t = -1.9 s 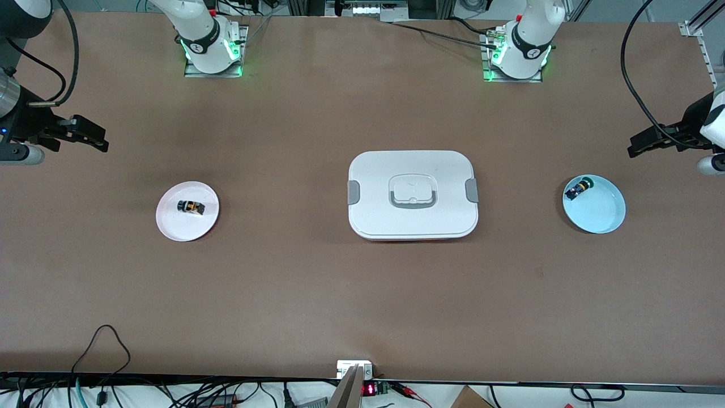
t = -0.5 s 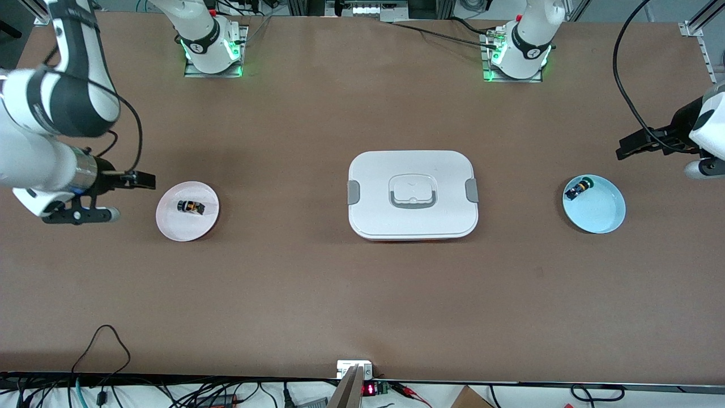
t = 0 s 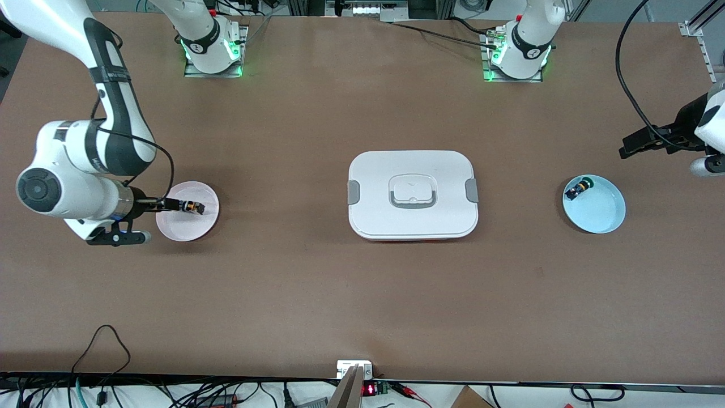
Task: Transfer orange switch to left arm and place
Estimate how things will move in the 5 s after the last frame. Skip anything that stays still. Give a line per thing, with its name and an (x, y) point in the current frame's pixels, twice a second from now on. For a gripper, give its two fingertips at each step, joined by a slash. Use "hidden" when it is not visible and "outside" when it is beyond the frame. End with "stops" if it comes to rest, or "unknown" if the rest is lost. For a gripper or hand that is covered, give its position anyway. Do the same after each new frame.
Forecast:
orange and black switch: (190, 207) (190, 207) (190, 207) (190, 207) (190, 207) (190, 207) (190, 203) (199, 192) (243, 173) (291, 153) (329, 143)
robot's right gripper: (141, 208)/(174, 207) (161, 209)/(191, 210) (169, 208)/(198, 210) (171, 209)/(200, 211) (177, 207)/(205, 208) (180, 209)/(202, 210) (175, 211)/(198, 207) (184, 207)/(208, 194) (234, 193)/(250, 167) (295, 169)/(299, 135) (339, 159)/(338, 122)

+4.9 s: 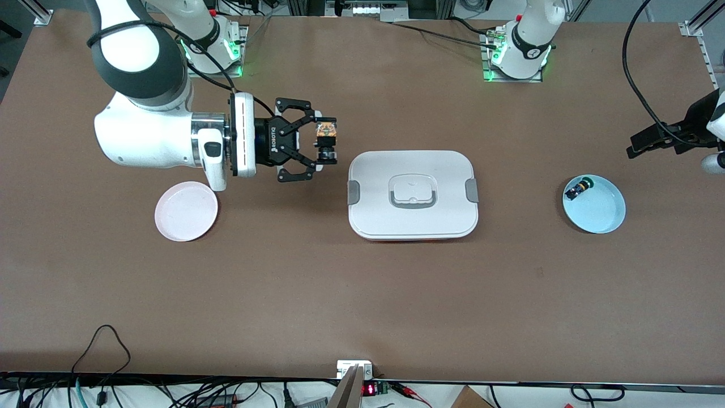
orange and black switch: (326, 143) (352, 148) (369, 147) (381, 145) (385, 145) (386, 145) (386, 145) (386, 145) (387, 145) (400, 151) (440, 166)
robot's left gripper: (629, 154)/(673, 151) (629, 154)/(673, 151) (601, 155)/(638, 156) (521, 152)/(536, 159) (442, 156)/(448, 163) (401, 161)/(407, 165) (382, 155)/(390, 157) (374, 149)/(379, 151) (375, 148)/(378, 150) (386, 154)/(389, 155) (422, 171)/(427, 172)
robot's right gripper: (336, 160)/(336, 123) (363, 166)/(361, 131) (386, 163)/(386, 127) (393, 160)/(393, 124) (396, 161)/(396, 125) (397, 161)/(396, 125) (396, 161)/(396, 125) (396, 161)/(396, 125) (397, 160)/(397, 125) (394, 167)/(394, 120) (374, 183)/(376, 136)

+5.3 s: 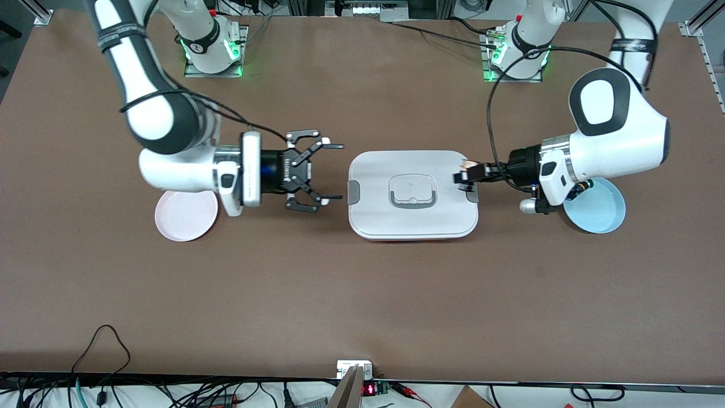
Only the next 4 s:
orange and black switch: (466, 176) (536, 184) (597, 198) (606, 206) (610, 210) stops
robot's left gripper: (453, 179)/(460, 179) (528, 186)/(538, 187) (596, 200)/(607, 201) (603, 211)/(614, 212) (604, 218)/(622, 220) (615, 222)/(651, 226) (627, 178)/(669, 180) (618, 159)/(660, 159) (620, 160)/(662, 159)
robot's right gripper: (343, 193)/(344, 148) (273, 185)/(268, 143) (246, 177)/(253, 147) (209, 174)/(232, 164) (157, 181)/(192, 177) (85, 190)/(130, 188) (62, 179)/(107, 181) (65, 158)/(109, 158) (66, 160)/(109, 160)

